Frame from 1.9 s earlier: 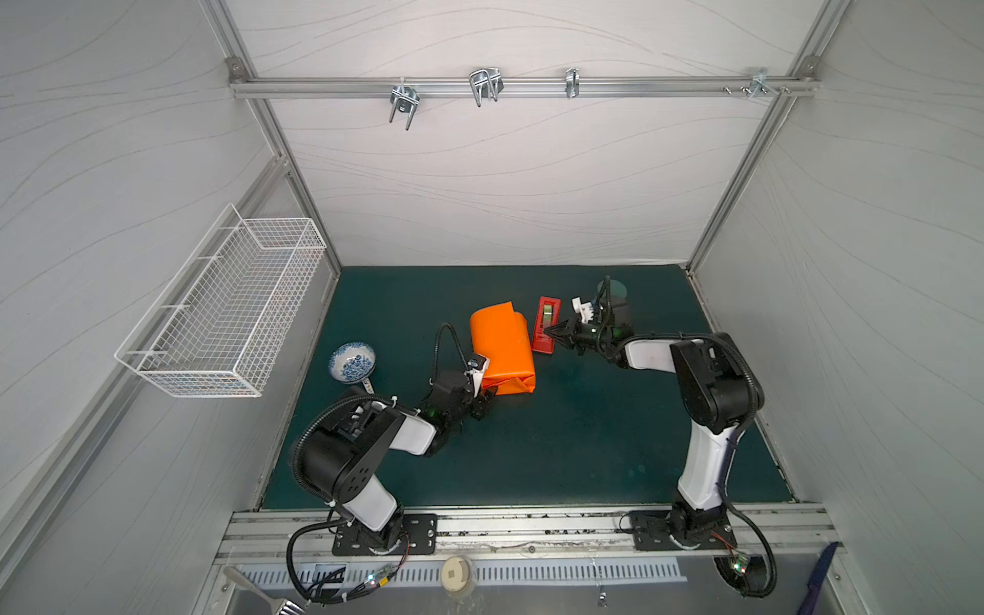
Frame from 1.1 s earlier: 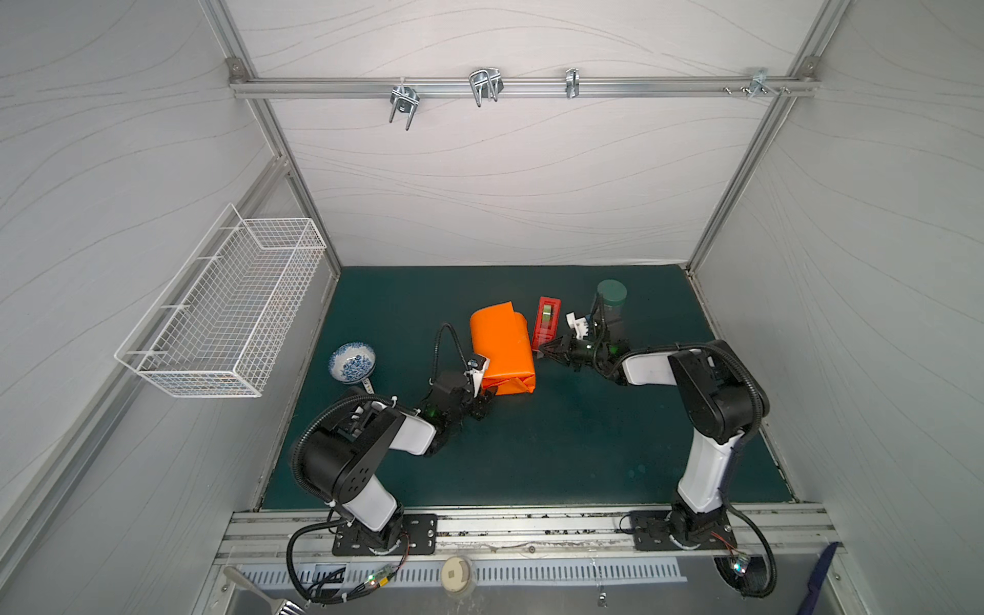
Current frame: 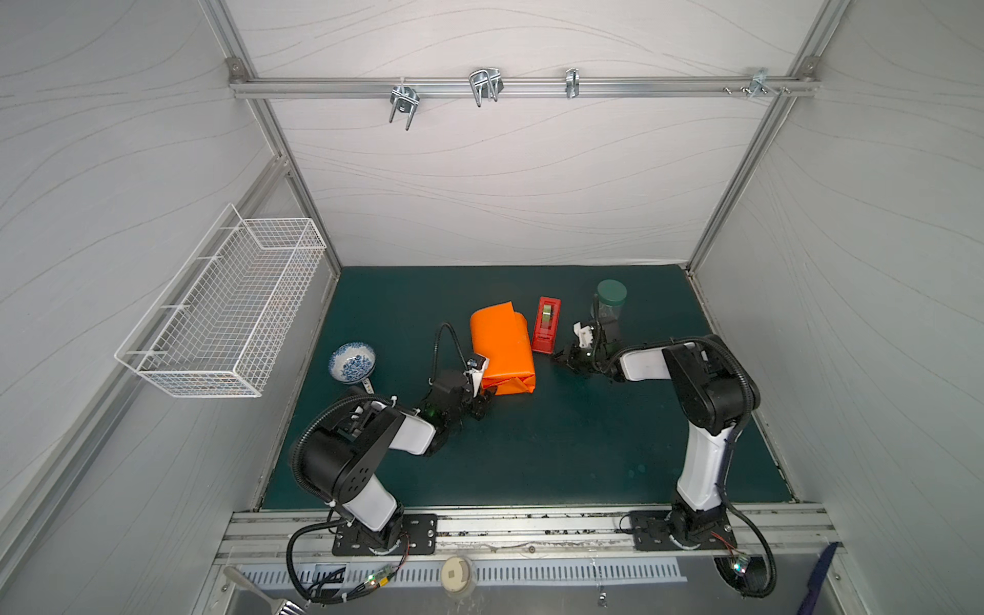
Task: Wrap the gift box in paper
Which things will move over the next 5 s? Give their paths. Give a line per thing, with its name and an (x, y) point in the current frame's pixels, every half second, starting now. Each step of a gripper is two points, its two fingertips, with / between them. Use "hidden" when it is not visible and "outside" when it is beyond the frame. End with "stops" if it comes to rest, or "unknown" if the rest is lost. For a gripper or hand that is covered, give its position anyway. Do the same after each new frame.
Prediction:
strip of clear tape: (557, 360) (558, 366) (523, 397) (512, 391) stops
robot's right gripper: (551, 358)/(551, 358) (556, 365)/(556, 365) (517, 389)/(517, 389) (504, 389)/(504, 389) (509, 385)/(509, 385) (510, 385)/(510, 385) stops

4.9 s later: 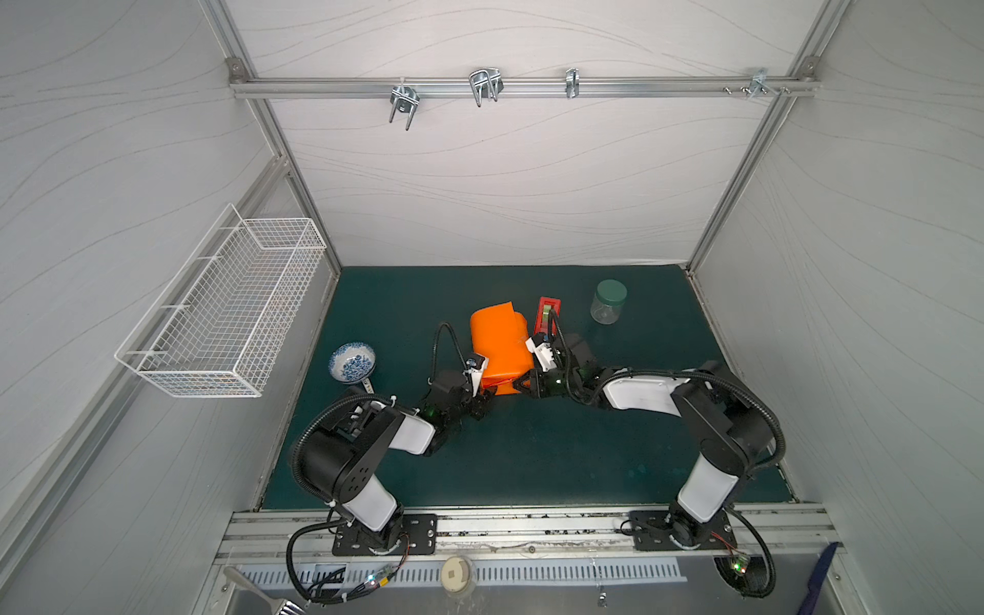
robot's left gripper: (477, 379)/(495, 387) (477, 379)/(495, 387) (477, 378)/(495, 387) (477, 378)/(495, 387) (477, 378)/(495, 387) (477, 377)/(495, 386) (478, 377)/(495, 385) (478, 377)/(495, 385) (478, 377)/(496, 386) (477, 371)/(499, 381) (467, 357)/(495, 364)
robot's right gripper: (513, 383)/(516, 382) (508, 376)/(515, 375) (513, 375)/(522, 375) (522, 380)/(532, 379) (513, 382)/(514, 381) (521, 369)/(521, 369) (527, 375)/(528, 375) (514, 375)/(516, 375) (510, 368)/(511, 367) (511, 359)/(513, 359) (522, 373)/(526, 371)

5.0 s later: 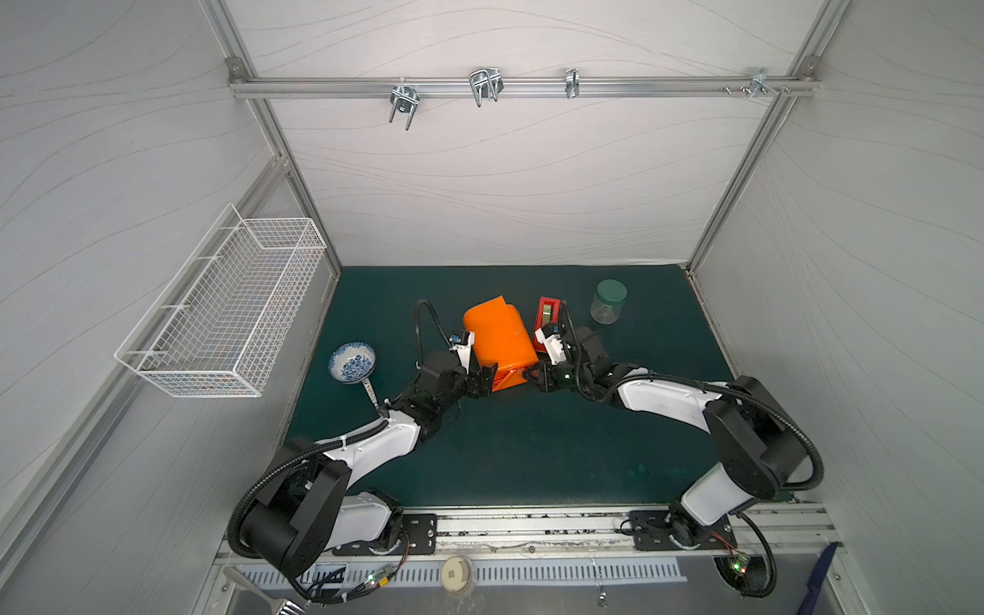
orange paper-wrapped gift box: (500, 343) (501, 344) (500, 343) (501, 341) (501, 340) (501, 347) (506, 373) (509, 386) (506, 380) (503, 360) (506, 360)
strip of clear tape: (515, 377) (511, 378) (509, 376) (511, 373) (514, 372) (509, 380) (511, 410) (512, 424) (507, 420) hidden hidden
robot's left gripper: (467, 357)/(495, 364) (465, 350)/(488, 349) (468, 346)/(492, 347) (468, 346)/(494, 346) (462, 343)/(492, 338) (482, 360)/(501, 352) (478, 406)/(497, 396) (475, 377)/(497, 364) (480, 373)/(501, 360) (478, 346)/(499, 333) (480, 357)/(498, 348)
robot's right gripper: (522, 373)/(526, 371) (509, 371)/(510, 371) (505, 366)/(506, 365) (508, 349)/(513, 347) (518, 338)/(534, 337) (515, 359)/(528, 359) (527, 404)/(543, 402) (514, 372)/(532, 375) (511, 367)/(527, 371) (511, 343)/(526, 346) (513, 347)/(528, 344)

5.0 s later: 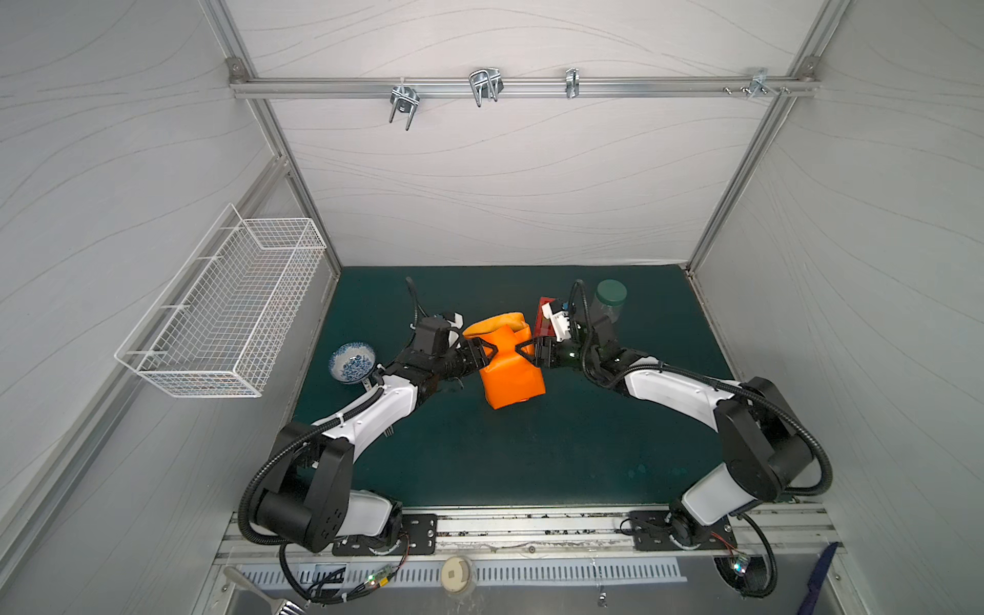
robot's right gripper: (513, 348)/(528, 345) (518, 358)/(533, 353) (520, 357)/(535, 353) (520, 361)/(535, 356) (520, 368)/(538, 363) (520, 358)/(539, 353) (520, 362)/(541, 357) (520, 349)/(538, 346) (521, 345)/(532, 342) (528, 361)/(536, 359) (533, 367)/(543, 365)

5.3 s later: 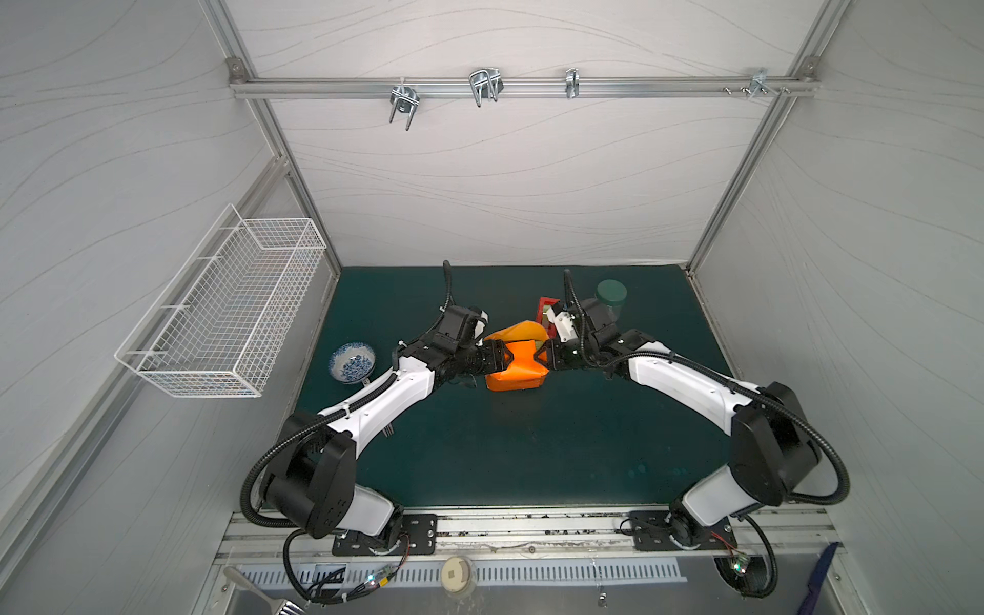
robot's left gripper: (492, 361)/(513, 357) (481, 355)/(505, 353) (482, 347)/(493, 347) (478, 344)/(494, 343) (479, 335)/(485, 335) stops
robot's right gripper: (533, 355)/(543, 354) (528, 348)/(537, 346) (525, 343)/(538, 341) (531, 336)/(539, 334) (529, 333)/(535, 331) (528, 331)/(537, 328) (530, 326)/(532, 325) (526, 333)/(538, 329) (547, 315)/(560, 315) (521, 325)/(534, 325) (517, 329)/(529, 329)

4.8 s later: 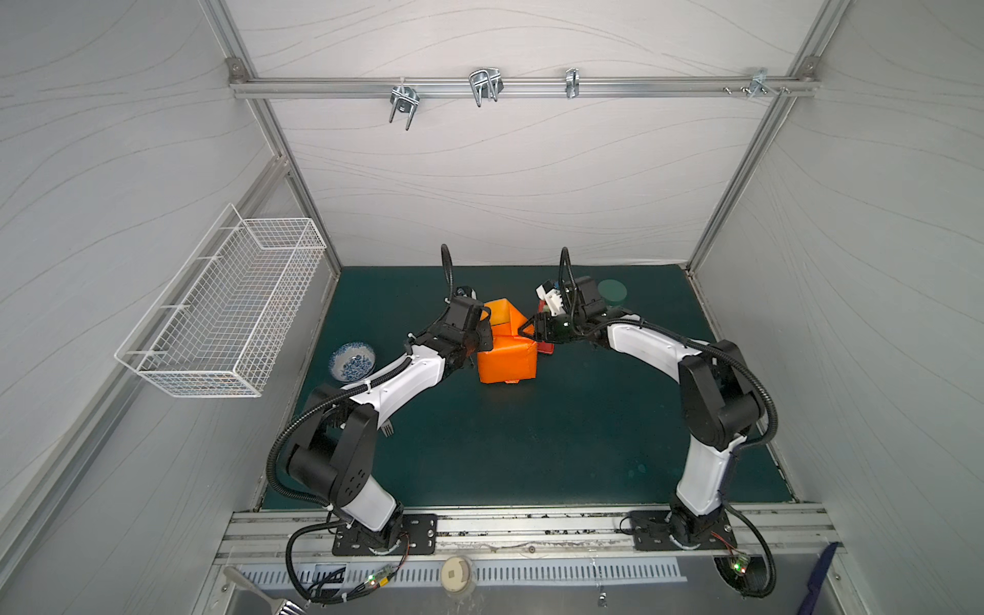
robot's left gripper: (480, 330)/(482, 330) (467, 334)/(487, 330) (459, 332)/(474, 325) (476, 331)/(491, 325) (479, 333)/(494, 327) (478, 338)/(493, 333) (479, 337)/(497, 335) (486, 325)/(501, 334) (500, 326)/(504, 332) (501, 333)/(502, 336) (504, 334)/(505, 336)

